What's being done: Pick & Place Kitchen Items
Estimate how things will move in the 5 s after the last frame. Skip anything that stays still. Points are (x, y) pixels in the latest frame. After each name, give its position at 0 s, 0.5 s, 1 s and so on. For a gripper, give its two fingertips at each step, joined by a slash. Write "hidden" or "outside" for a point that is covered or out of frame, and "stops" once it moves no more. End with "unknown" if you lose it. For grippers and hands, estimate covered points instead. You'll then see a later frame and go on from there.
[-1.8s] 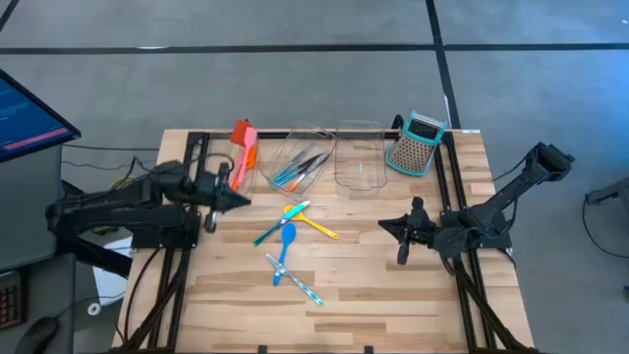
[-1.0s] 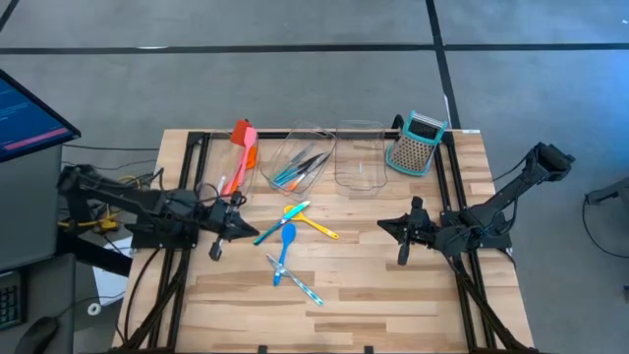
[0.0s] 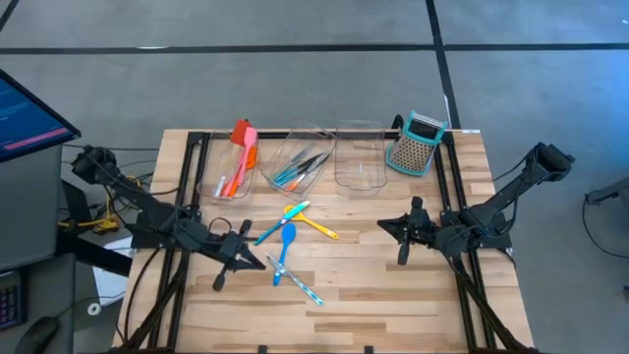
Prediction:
robot's left gripper: (265, 268)/(265, 268) (280, 280)/(280, 280) (308, 257)/(308, 258) (306, 256)/(306, 256) (298, 277)/(298, 277) (301, 279)/(299, 282) (298, 276)/(292, 286) (299, 272)/(293, 282) (297, 270)/(292, 280) (297, 272)/(294, 278) (295, 275)/(295, 276)

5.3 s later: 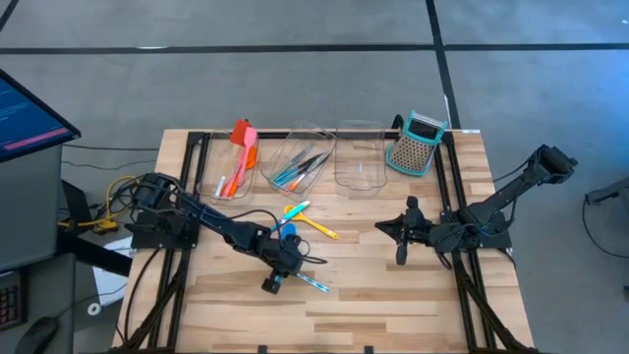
knife with blue patterned handle: (298, 274) (297, 265) (297, 256) (297, 247) (297, 246) (297, 246) (297, 246) (297, 246) (297, 246) (298, 246) (322, 229)
robot's left gripper: (295, 275)/(295, 276) (291, 269)/(291, 269) (289, 254)/(289, 254) (294, 246)/(294, 246) (292, 245)/(292, 245) (292, 245)/(292, 245) (294, 245)/(294, 245) (296, 245)/(296, 245) (298, 244)/(297, 246) (294, 218)/(294, 223) (275, 198)/(276, 203)
robot's right gripper: (375, 225)/(375, 225) (375, 225)/(375, 225) (373, 231)/(373, 231) (342, 243)/(342, 243) (319, 253)/(320, 241) (316, 257)/(317, 241) (312, 256)/(312, 245) (312, 251)/(312, 249) (312, 251)/(313, 248) (314, 251)/(315, 249) (335, 233)/(336, 230)

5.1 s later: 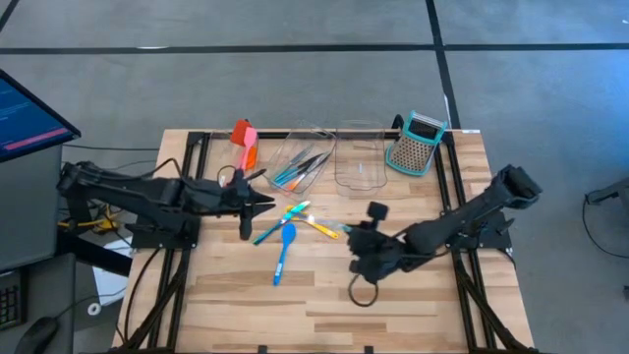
knife with blue patterned handle: (328, 224) (344, 213) (342, 202) (340, 194) (336, 195) stops
robot's left gripper: (274, 200)/(275, 204) (278, 202)/(279, 205) (273, 200)/(273, 201) (307, 204)/(309, 210) (323, 190)/(328, 202) (327, 182)/(331, 194) (327, 184)/(331, 194) (332, 185)/(336, 194) (334, 185)/(338, 194) (334, 185)/(338, 194) (335, 184)/(336, 188)
robot's right gripper: (344, 229)/(345, 226) (363, 224)/(364, 222) (353, 211)/(355, 210) (347, 206)/(349, 205) (344, 207)/(346, 205) stops

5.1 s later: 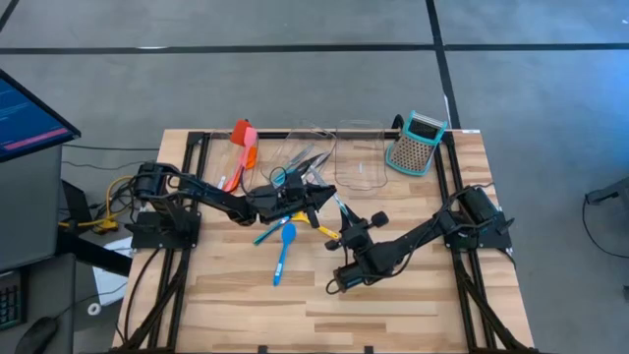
knife with blue patterned handle: (333, 195) (332, 192) (321, 179) (303, 158) (295, 151) (292, 159) (293, 166) (294, 166) stops
robot's left gripper: (335, 185)/(336, 187) (337, 190)/(337, 190) (328, 180)/(328, 180) (300, 144)/(300, 144) (308, 135)/(308, 135) (308, 135)/(308, 135) (302, 157)/(302, 157) (303, 160)/(303, 160) (307, 164)/(307, 164) (311, 155)/(311, 155) (311, 152)/(313, 154)
robot's right gripper: (342, 207)/(344, 206) (341, 207)/(343, 206) (343, 216)/(352, 207) (378, 217)/(378, 216) (400, 247)/(400, 247) (399, 251)/(399, 251) (399, 252)/(399, 252) (398, 251)/(398, 251) (398, 249)/(398, 249) stops

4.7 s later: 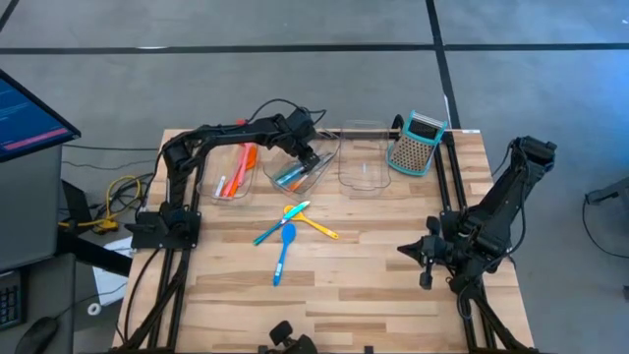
knife with blue patterned handle: (299, 167) (299, 167) (299, 167) (299, 167) (299, 167) (298, 167) (290, 171) (284, 173) stops
clear bin of knives: (302, 161) (302, 161) (302, 161) (302, 161) (302, 161) (301, 161) (292, 163) (284, 165) stops
robot's left gripper: (310, 154)/(312, 156) (311, 144)/(311, 144) (272, 161)/(272, 161) (268, 173)/(269, 173) (274, 168)/(274, 168) (274, 168)/(274, 168) (281, 182)/(281, 182) (283, 176)/(283, 176) (283, 163)/(283, 163) (279, 167)/(279, 167) (279, 171)/(279, 171)
robot's right gripper: (398, 249)/(398, 249) (396, 242)/(396, 242) (370, 229)/(370, 229) (330, 206)/(330, 206) (317, 190)/(317, 190) (317, 178)/(317, 178) (321, 165)/(321, 165) (313, 160)/(313, 160) (310, 152)/(310, 152) (329, 150)/(329, 150) (349, 159)/(349, 159)

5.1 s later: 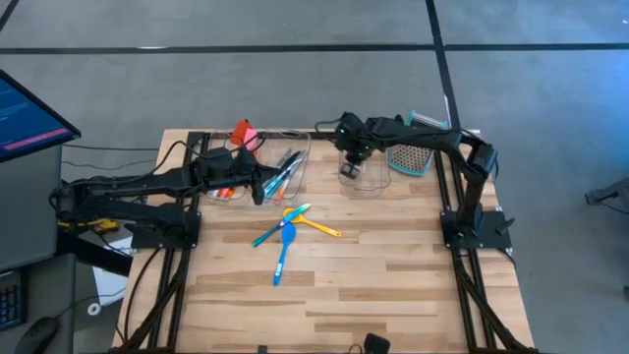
empty clear bin: (365, 157) (351, 158) (339, 160) (333, 160) stops
robot's left gripper: (279, 171)/(279, 171) (278, 169)/(278, 169) (278, 169)/(278, 169) (278, 169)/(278, 169) (278, 169)/(278, 169) (276, 171)/(277, 171) (278, 180)/(278, 180) (279, 209)/(279, 209) (269, 238)/(269, 238) (264, 254)/(264, 254) (278, 255)/(278, 255)
robot's right gripper: (348, 158)/(348, 158) (330, 165)/(330, 165) (310, 166)/(310, 166) (322, 145)/(322, 145) (313, 143)/(313, 143) (324, 141)/(324, 141) (333, 178)/(333, 178) (320, 215)/(320, 215) (315, 225)/(315, 225) (301, 249)/(301, 249) (312, 236)/(312, 236)

